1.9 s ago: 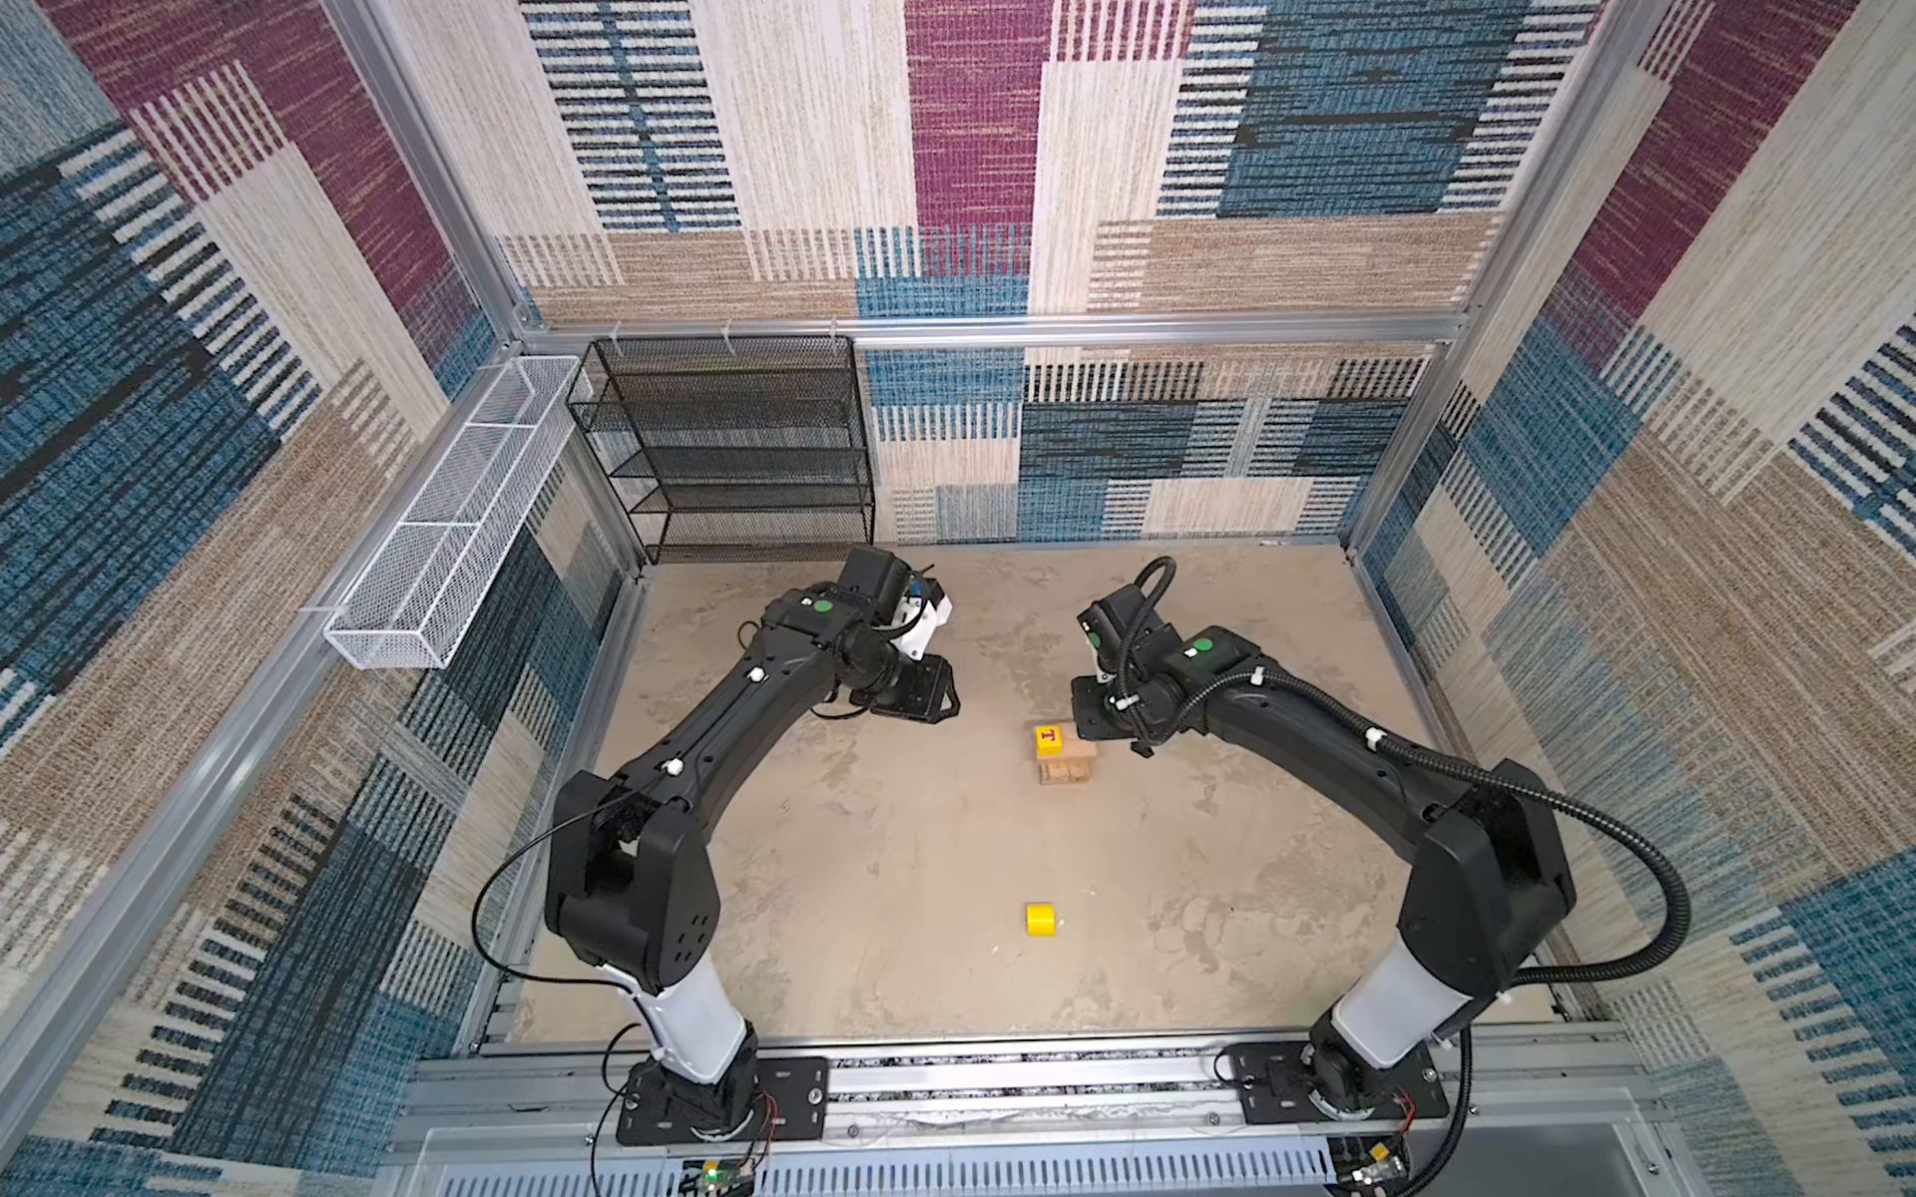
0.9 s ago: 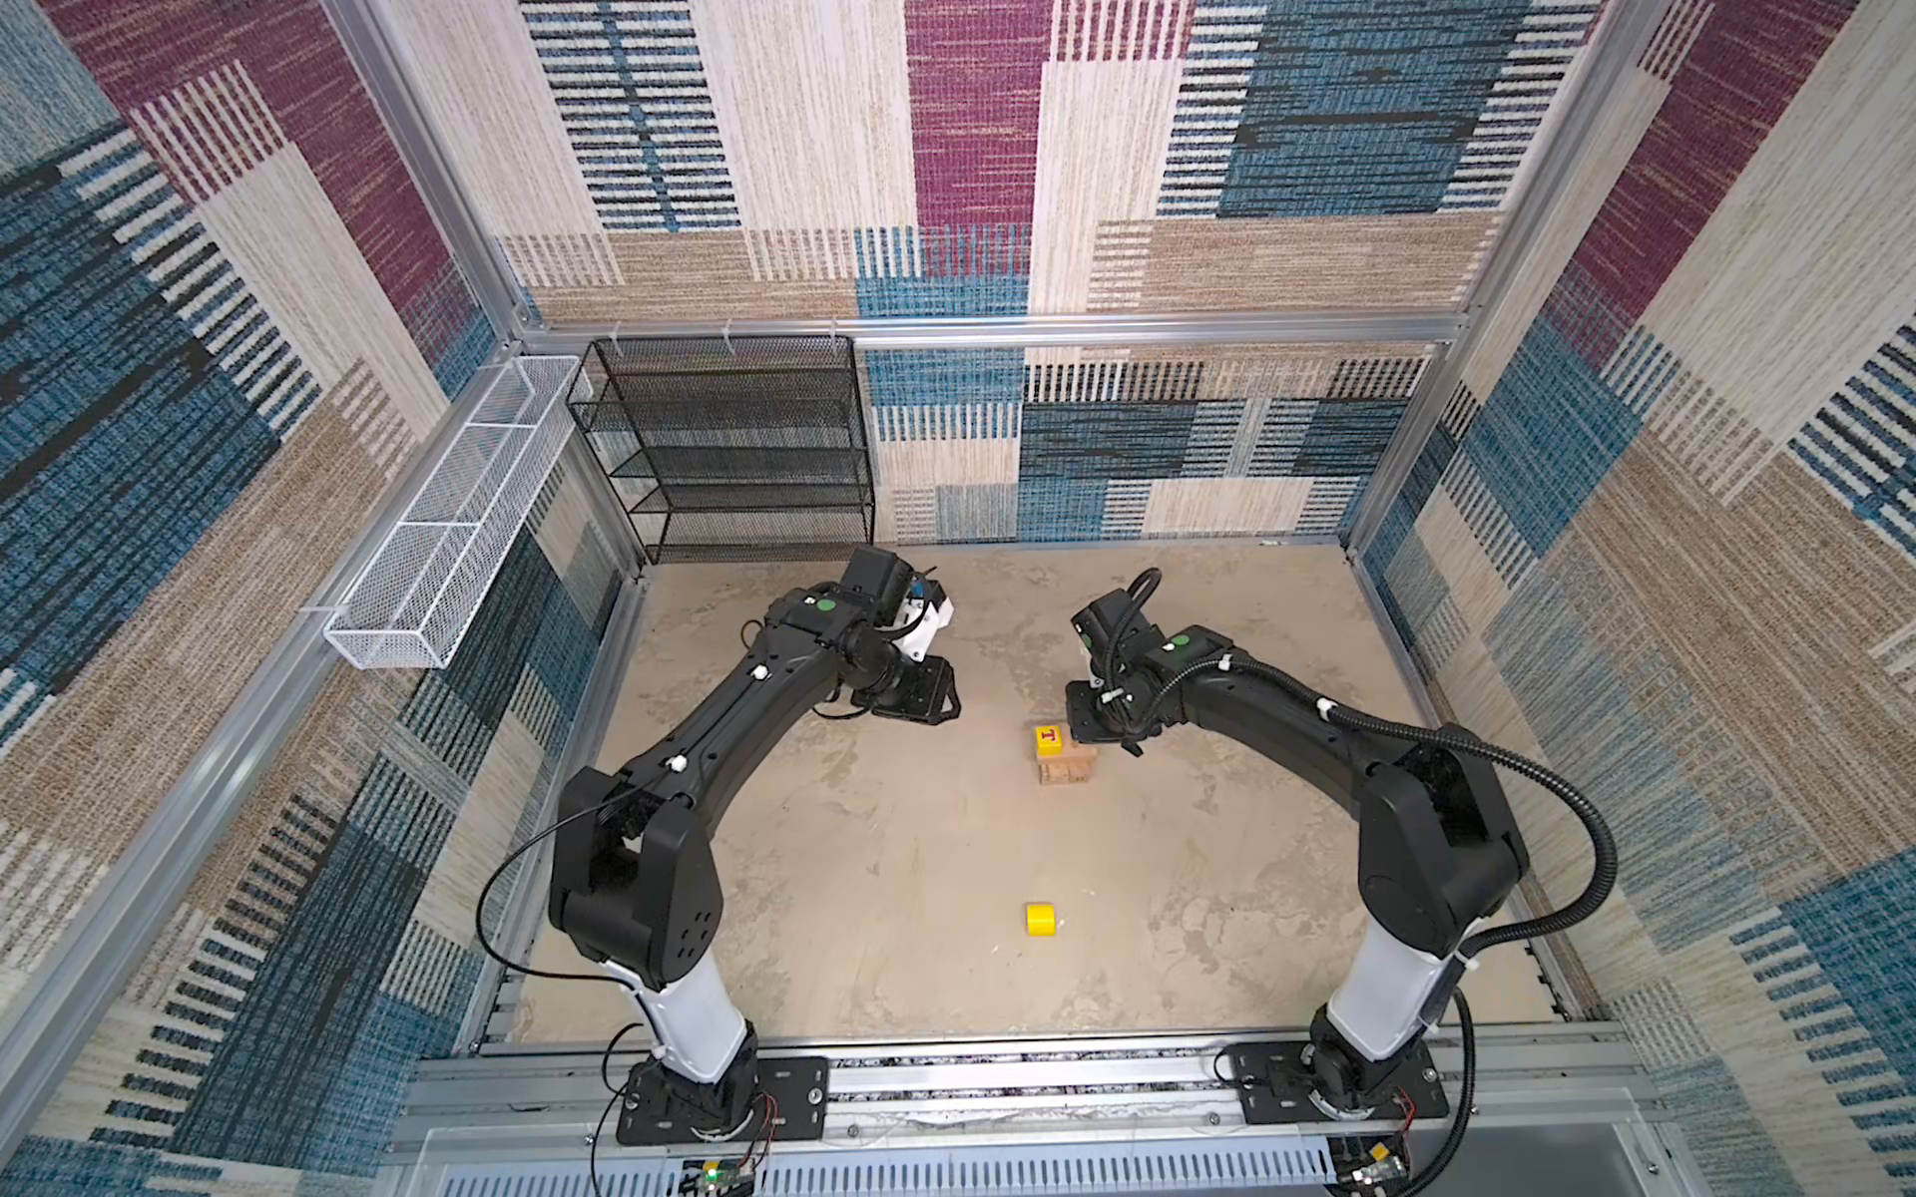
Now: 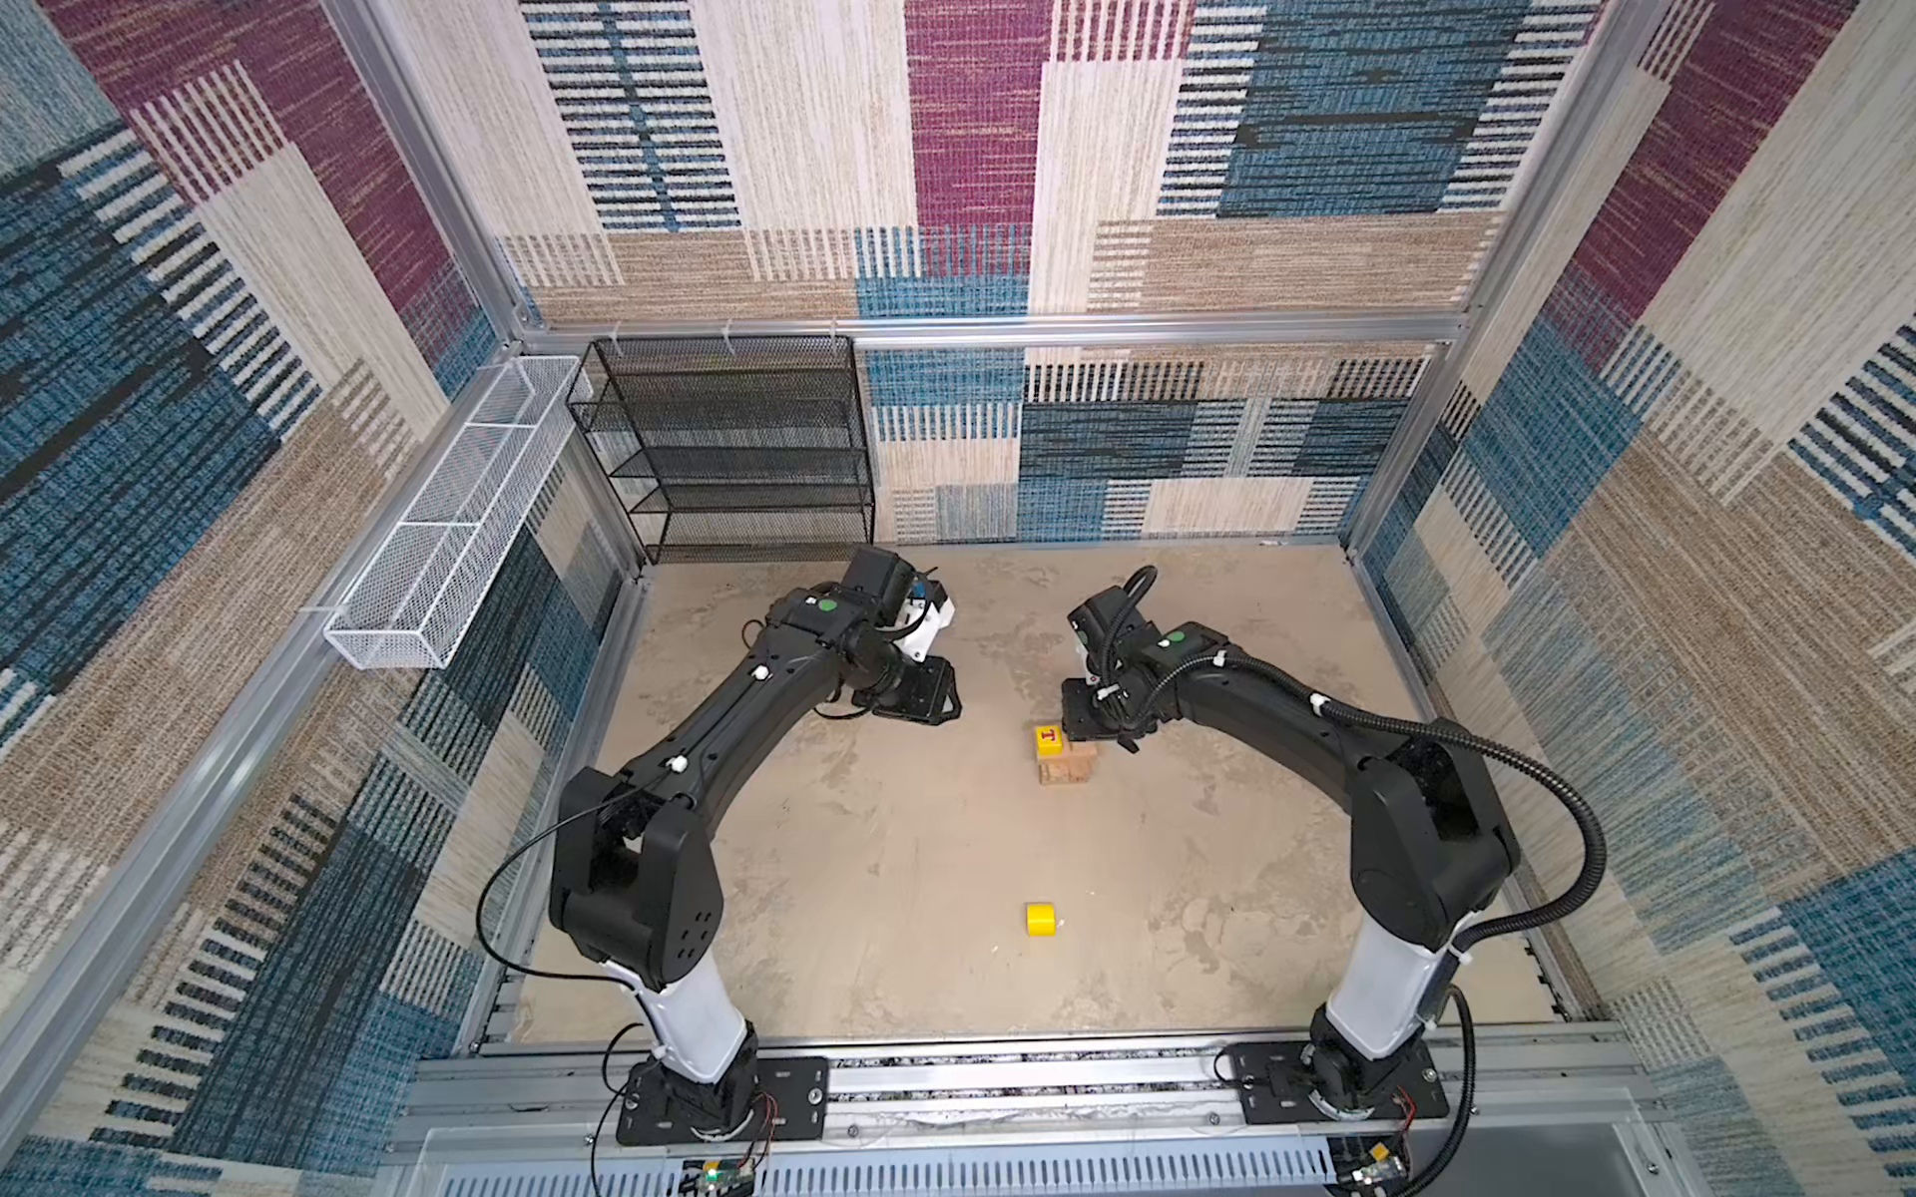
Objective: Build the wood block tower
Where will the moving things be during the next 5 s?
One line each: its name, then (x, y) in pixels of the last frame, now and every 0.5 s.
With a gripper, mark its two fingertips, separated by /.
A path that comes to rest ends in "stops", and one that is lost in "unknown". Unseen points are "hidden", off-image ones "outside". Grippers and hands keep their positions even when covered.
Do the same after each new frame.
robot's left gripper: (931, 708)/(959, 713) (942, 713)/(962, 716) (990, 735)/(996, 735) (1014, 737)/(1017, 737) (1021, 744)/(1024, 744) stops
robot's right gripper: (1064, 725)/(1097, 724) (1073, 713)/(1100, 712) (1116, 720)/(1118, 720) (1101, 728)/(1103, 728) stops

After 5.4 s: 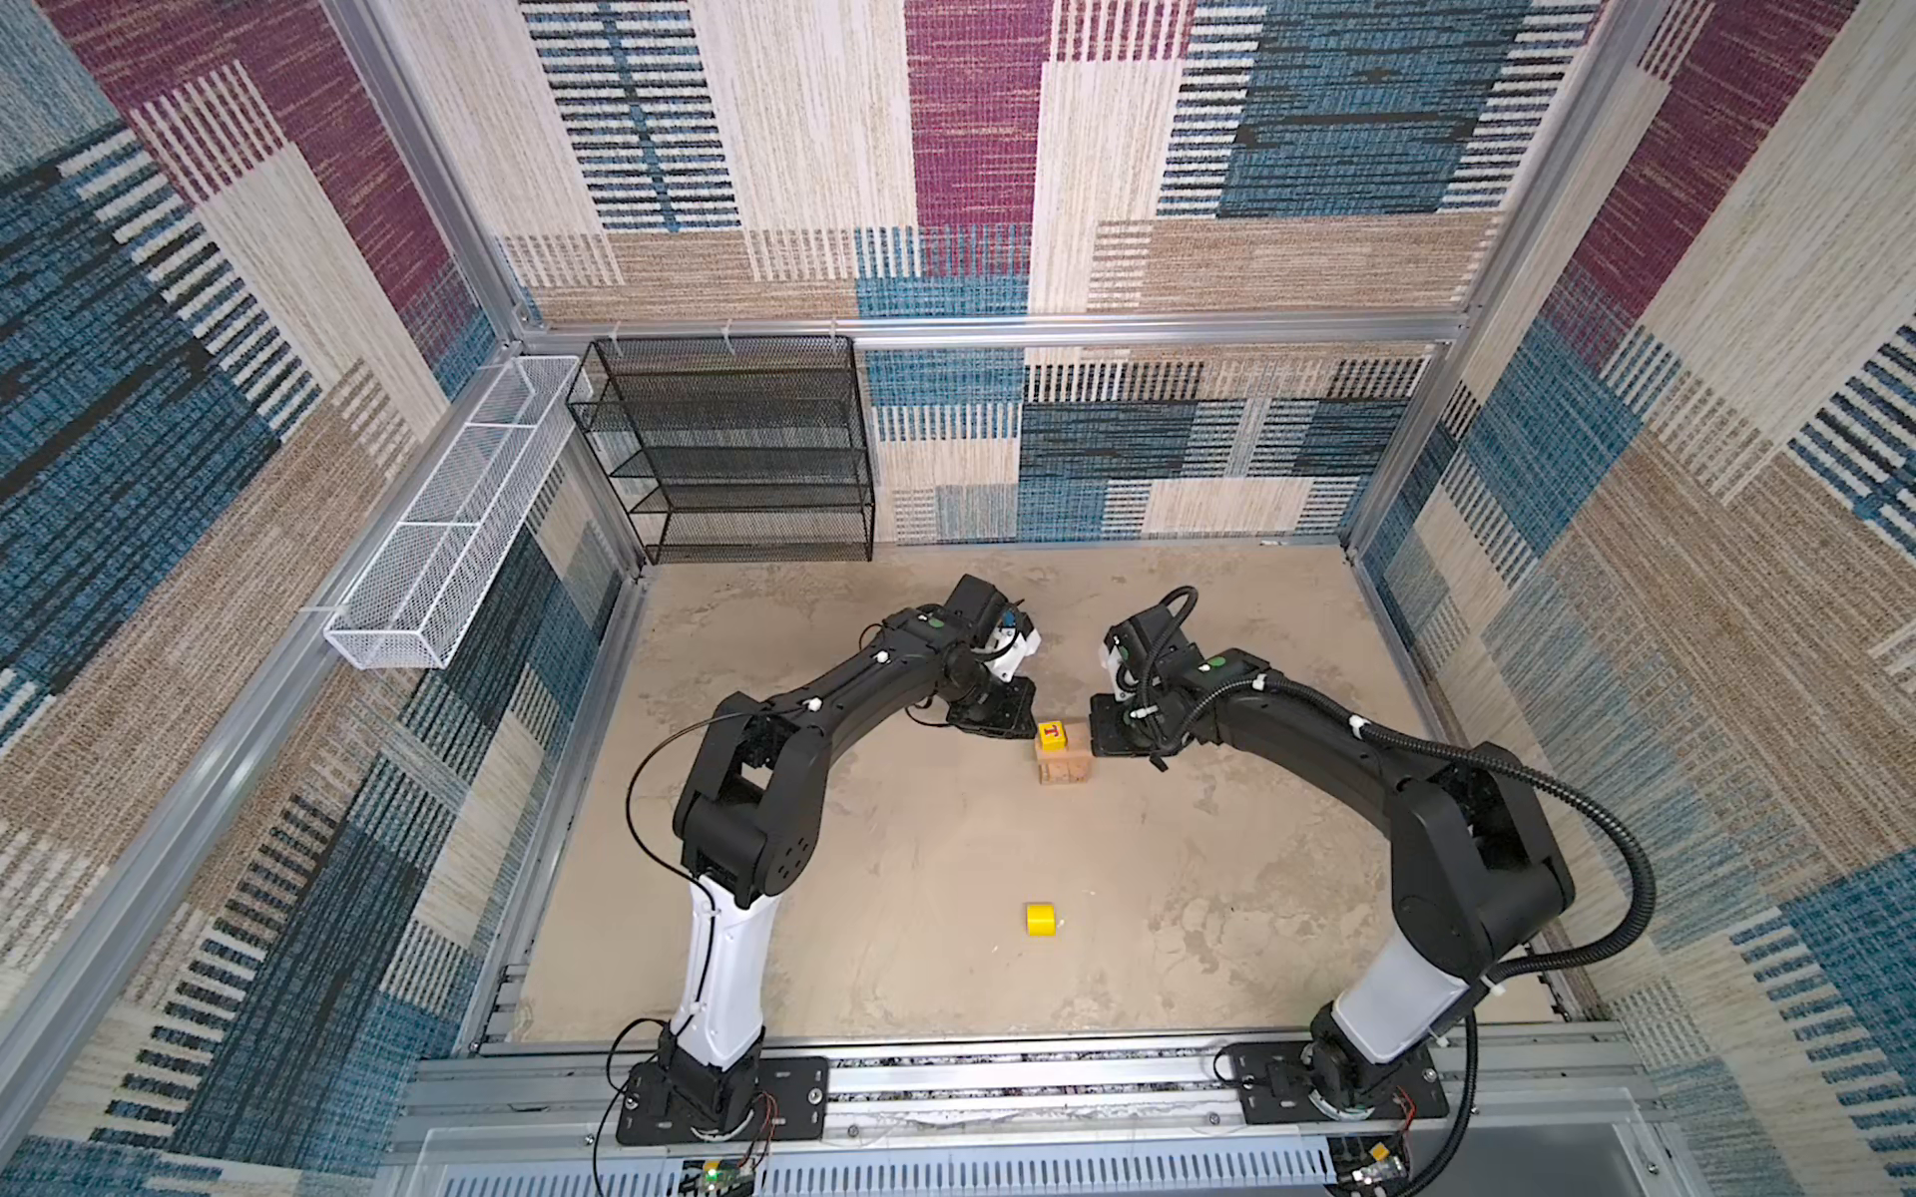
robot's left gripper: (1030, 734)/(1037, 735) (1030, 736)/(1038, 737) (1030, 736)/(1038, 737) (1030, 736)/(1038, 737) (1030, 736)/(1038, 737) (1028, 727)/(1037, 728) (999, 672)/(1018, 677) (919, 661)/(956, 679) (870, 756)/(907, 777) (853, 763)/(890, 784) (854, 765)/(891, 785)
robot's right gripper: (1097, 740)/(1099, 740) (1093, 743)/(1095, 743) (1095, 740)/(1096, 740) (1090, 754)/(1092, 754) (1086, 749)/(1088, 749) (1094, 745)/(1095, 745) (1060, 792)/(1092, 787) (993, 808)/(1043, 783) (1006, 876)/(1054, 855) (1021, 930)/(1063, 921) (1025, 932)/(1060, 925)

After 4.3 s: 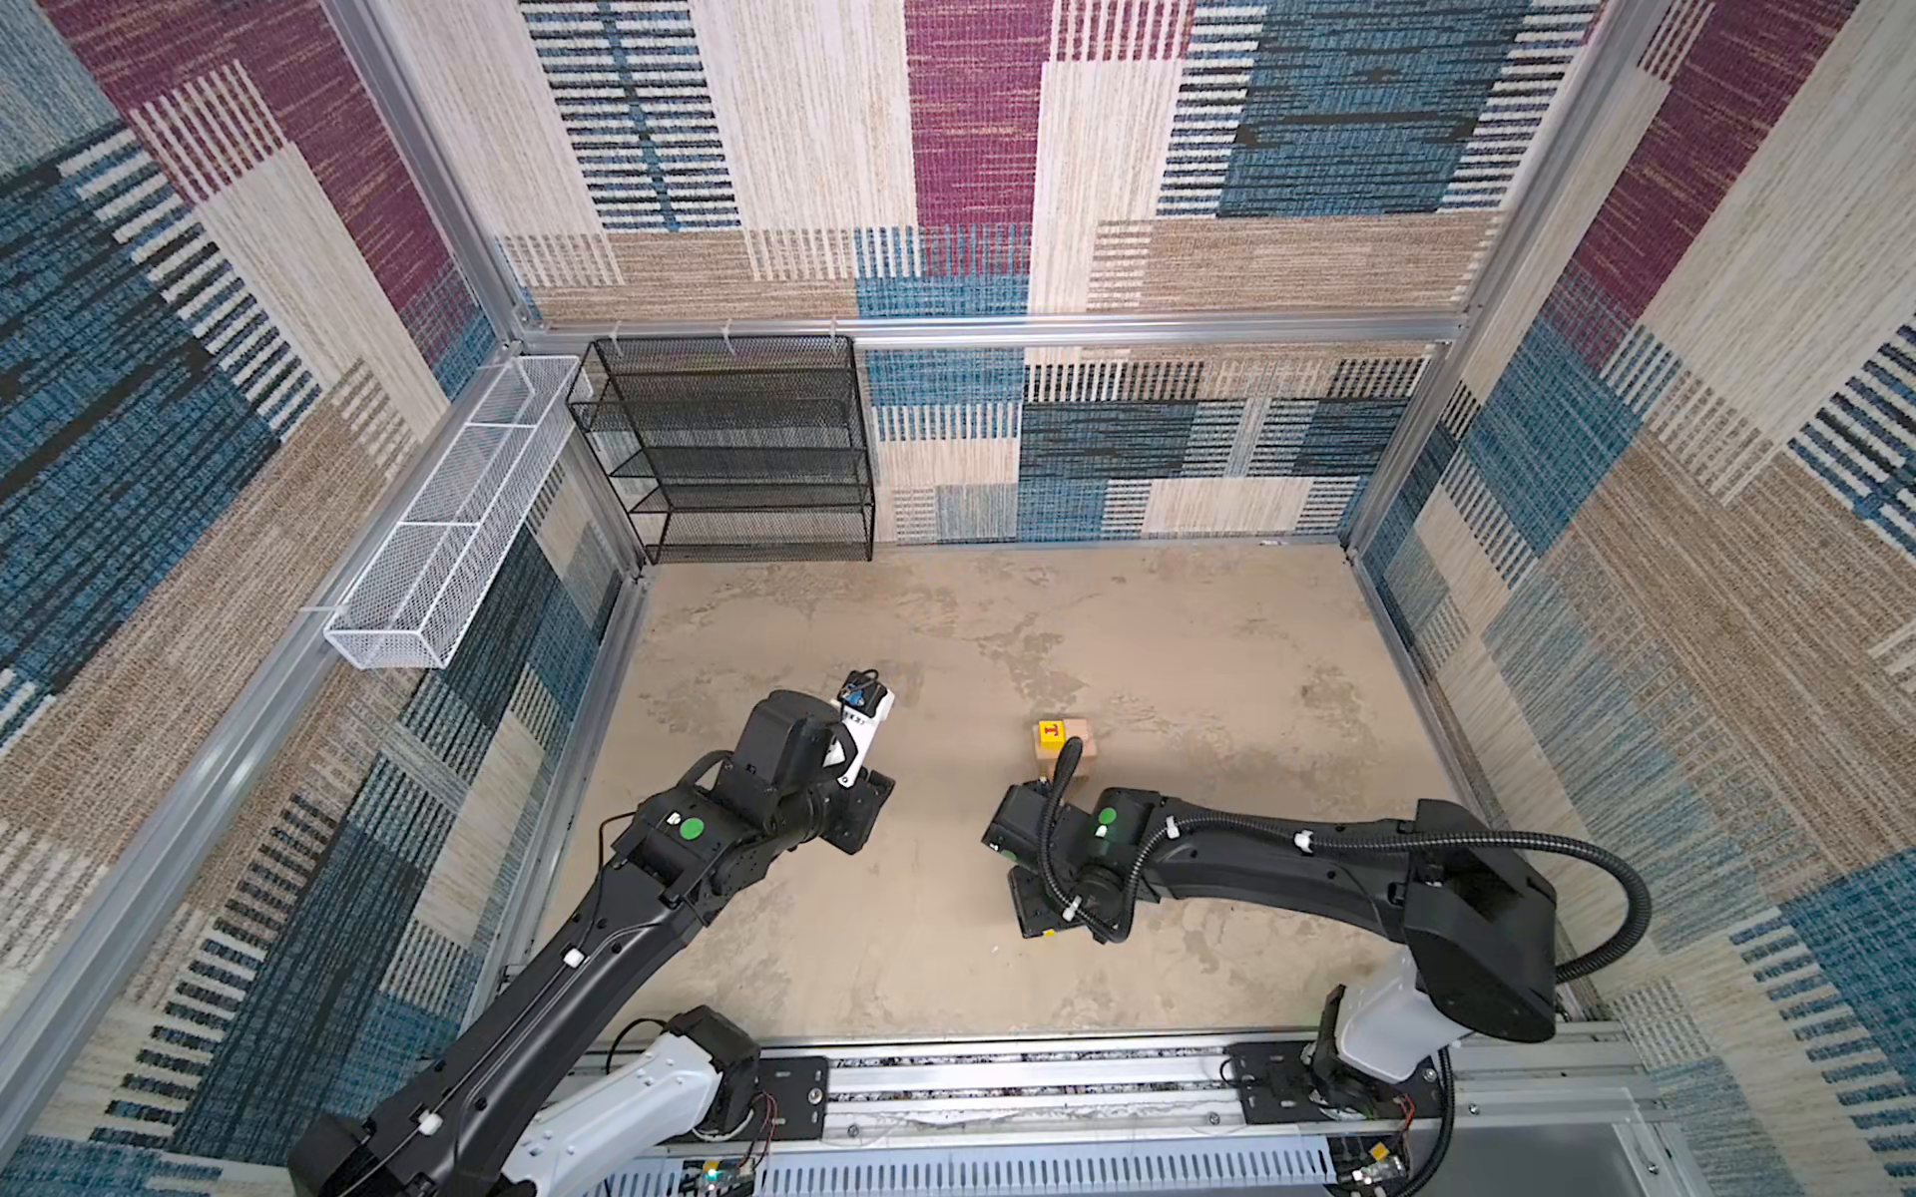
yellow cylinder block: (1039, 919) hidden hidden hidden hidden (1078, 691) (1075, 714) (1065, 721) stops
robot's left gripper: (854, 766)/(891, 787) (853, 764)/(890, 784) (855, 766)/(892, 786) (855, 766)/(892, 786) (861, 749)/(898, 769) (875, 740)/(912, 759) (891, 748)/(926, 768) (886, 760)/(921, 781) stops
robot's right gripper: (1023, 915)/(1070, 904) (1024, 933)/(1062, 925) (1025, 928)/(1057, 921) (1033, 921)/(1047, 918) (1043, 780)/(1065, 773) (1081, 712)/(1092, 690) (1089, 731)/(1090, 709) (1079, 730)/(1077, 709) stops

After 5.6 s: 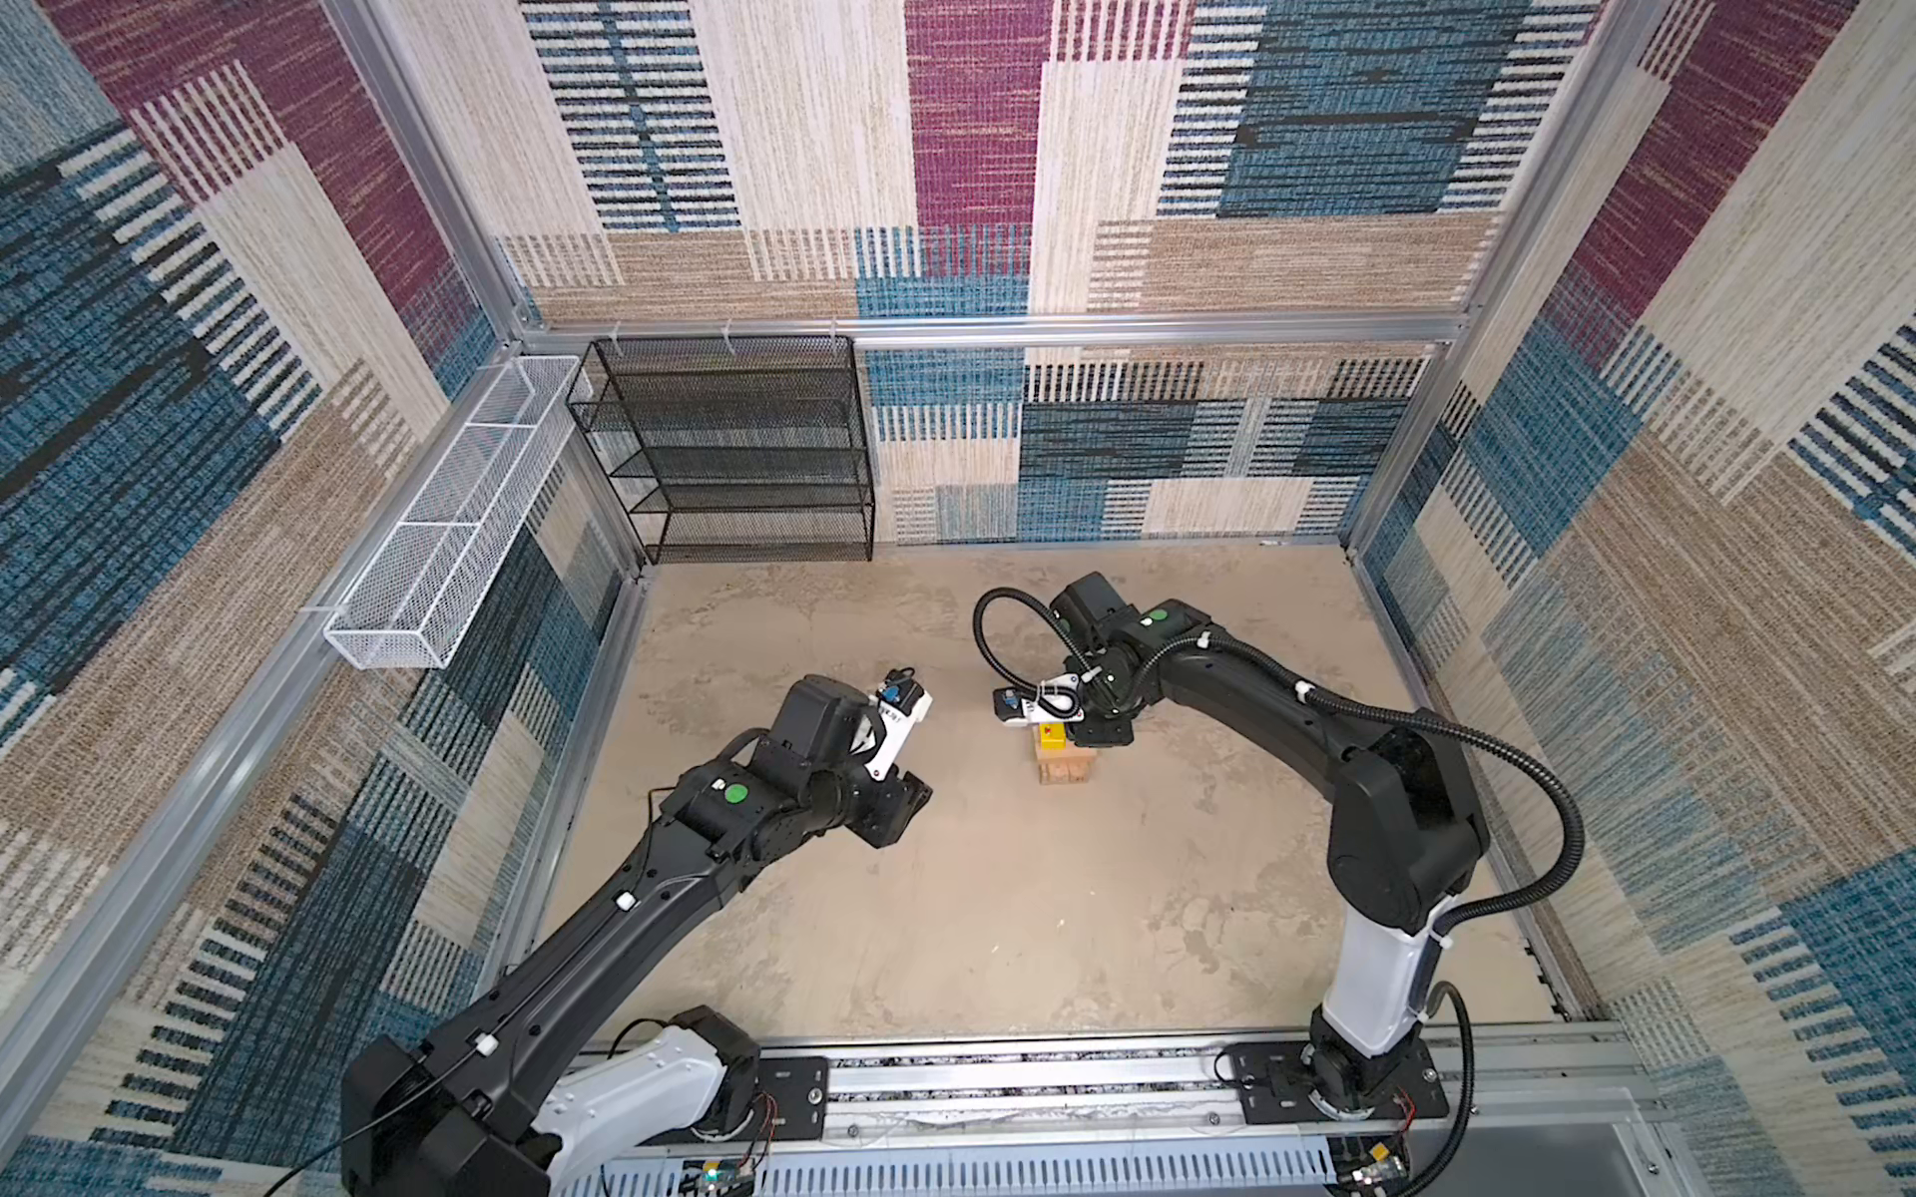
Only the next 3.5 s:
robot's left gripper: (891, 771)/(928, 795) (891, 771)/(928, 795) (891, 772)/(928, 796) (891, 772)/(928, 796) (855, 745)/(897, 768) (735, 667)/(796, 664) (712, 729)/(766, 723) (712, 727)/(786, 719)
robot's right gripper: (1072, 736)/(1069, 716) (1073, 740)/(1069, 715) (1070, 737)/(1066, 707) (1068, 734)/(1064, 702) (1069, 711)/(1070, 654) (1237, 638)/(1313, 612) (1263, 729)/(1337, 735) (1234, 691)/(1312, 691)

